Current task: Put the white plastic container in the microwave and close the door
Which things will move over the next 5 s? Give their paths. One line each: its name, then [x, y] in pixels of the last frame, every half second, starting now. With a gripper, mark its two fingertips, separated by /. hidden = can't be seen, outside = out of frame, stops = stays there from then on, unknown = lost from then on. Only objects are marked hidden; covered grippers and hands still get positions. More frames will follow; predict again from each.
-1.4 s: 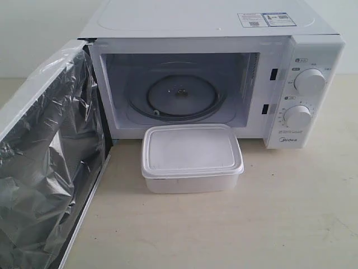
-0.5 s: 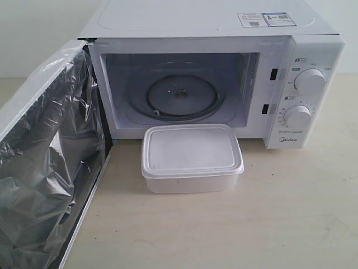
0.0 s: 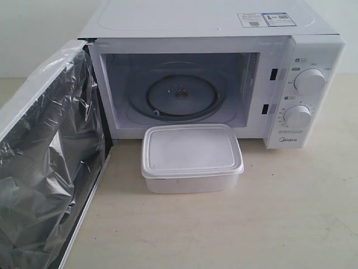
robot's right gripper: outside outside outside outside [238, 107]/[238, 107] [200, 182]/[200, 182] [201, 180]/[201, 180] [196, 169]/[196, 169] [204, 181]/[204, 181] [188, 182]/[188, 182] [194, 177]/[194, 184]

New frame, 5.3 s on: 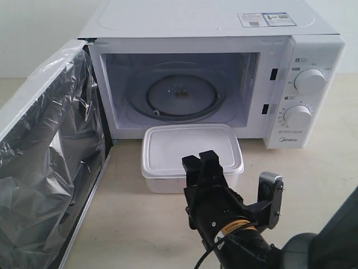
white plastic container: [192, 159] [191, 158] [191, 157] [189, 157] [185, 159] [182, 161] [182, 161] [182, 161] [182, 160] [180, 158] [180, 156]
robot's right gripper: [187, 159]/[189, 187] [189, 157]/[191, 185] [194, 157]/[196, 183] [188, 170]/[189, 173] [178, 156]/[178, 156] [162, 160]/[165, 181] [184, 162]/[186, 189] [186, 164]/[188, 191] [189, 151]/[190, 178] [184, 165]/[186, 180] [183, 168]/[184, 175]

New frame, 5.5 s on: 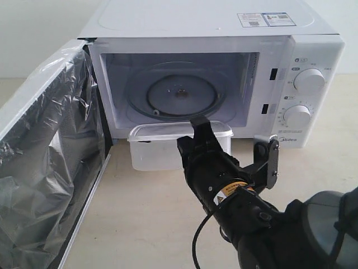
white plastic container: [180, 146] [183, 158] [185, 166] [185, 166] [185, 166] [185, 166] [185, 167] [187, 170] [187, 170] [188, 171] [193, 182]
robot's right gripper: [185, 141]/[185, 141] [190, 145]/[190, 145] [242, 171]/[242, 171] [156, 165]/[156, 165] [149, 124]/[149, 124] [147, 124]/[147, 124] [155, 128]/[155, 128] [166, 138]/[166, 138] [147, 124]/[147, 124] [154, 122]/[154, 122] [160, 141]/[160, 141]

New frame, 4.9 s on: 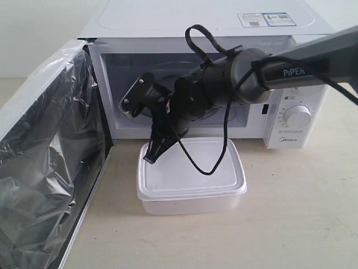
white plastic container: [191, 175] [204, 208] [214, 215] [224, 223] [233, 229] [233, 229] [233, 229] [233, 229] [233, 229] [233, 229] [227, 228]
robot's right gripper: [160, 136]/[160, 136] [153, 173]/[153, 173] [168, 212]/[168, 212] [233, 203]/[233, 203] [274, 225]/[288, 238] [292, 246]/[307, 260] [294, 245]/[309, 260] [291, 249]/[307, 264] [296, 229]/[312, 244] [286, 206]/[304, 219] [274, 198]/[293, 209]

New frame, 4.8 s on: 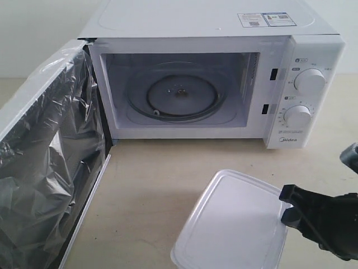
white plastic container: [233, 229] [221, 226] [217, 223] [216, 222] [216, 222] [216, 222] [216, 222] [211, 223] [206, 217] [201, 206] [207, 167]
robot's right gripper: [286, 216]/[305, 228] [252, 194]/[270, 204] [220, 152]/[236, 160] [257, 175]/[273, 185] [253, 187]/[263, 198] [261, 200]/[270, 213] [255, 210]/[264, 223] [249, 208]/[257, 222] [244, 224]/[247, 229] [241, 212]/[242, 215] [246, 178]/[248, 180]

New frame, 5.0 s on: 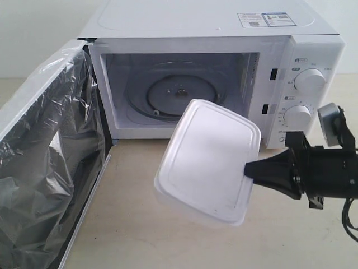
white plastic container: [208, 164] [174, 136] [160, 122] [166, 108] [164, 102] [163, 101] [170, 99] [177, 93] [179, 92] [180, 89] [181, 86]
robot's right gripper: [246, 173]/[248, 175] [209, 140]/[211, 142] [191, 121]/[194, 123] [194, 106]/[195, 107] [191, 98]/[193, 99] [189, 97]/[190, 99] [195, 102]/[196, 104] [196, 92]/[197, 94] [194, 99]/[195, 101] [189, 94]/[190, 96] [191, 87]/[191, 89]

